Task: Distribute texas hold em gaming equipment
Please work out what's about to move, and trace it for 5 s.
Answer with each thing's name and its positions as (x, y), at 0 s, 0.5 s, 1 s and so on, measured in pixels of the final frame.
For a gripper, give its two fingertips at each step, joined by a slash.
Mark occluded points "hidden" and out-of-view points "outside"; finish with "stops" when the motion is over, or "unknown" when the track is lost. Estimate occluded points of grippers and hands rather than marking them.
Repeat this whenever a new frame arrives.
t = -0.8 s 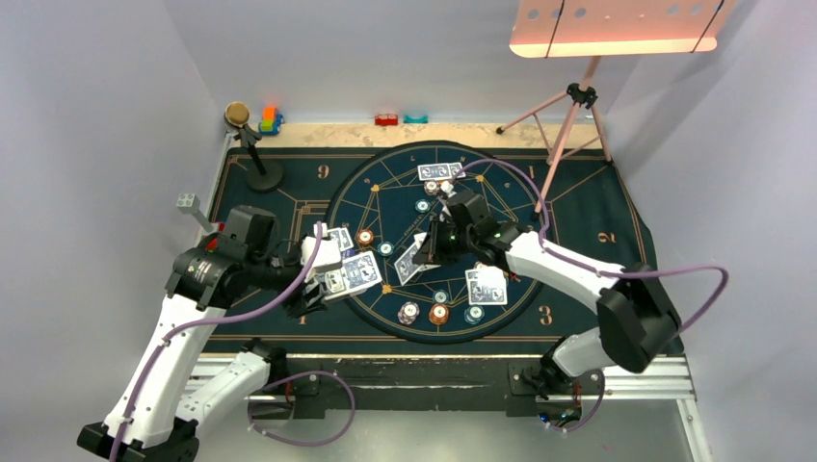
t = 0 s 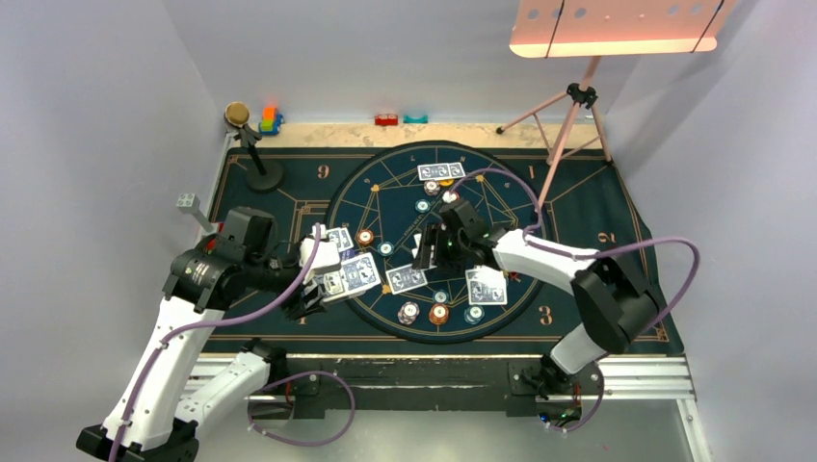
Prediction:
black-suited playing card: (360, 271) (360, 272) (362, 270) (364, 265) (371, 255) (392, 258) (408, 273) (412, 283) stops
right gripper: (416, 267)/(423, 237) (397, 241)/(416, 208) (365, 265)/(384, 228) (363, 268)/(378, 241) (378, 256)/(385, 246) (403, 239)/(408, 233) (419, 244)/(424, 236) (418, 261)/(424, 243) (413, 263)/(419, 229) (413, 264)/(419, 229) (402, 271)/(403, 234)

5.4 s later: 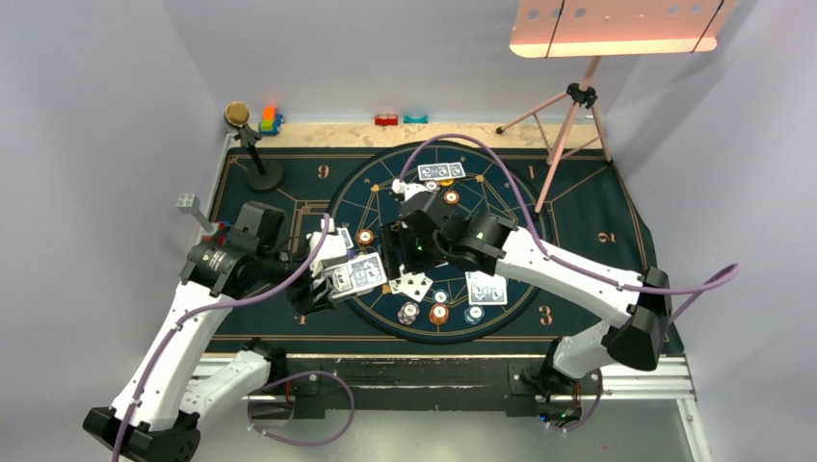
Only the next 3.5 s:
deck of blue-backed cards: (355, 276) (355, 286) (363, 309) (366, 325) stops
left gripper: (346, 263)/(337, 294) (356, 266)/(344, 300) (376, 290)/(359, 317) (386, 300)/(366, 325) (366, 270)/(349, 302) (308, 218)/(310, 251) stops
right gripper: (388, 277)/(383, 240) (403, 273)/(398, 236) (449, 257)/(455, 219) (470, 248)/(483, 210) (479, 242)/(493, 205) (516, 231)/(524, 205) (524, 224)/(530, 201) (534, 221)/(543, 200)

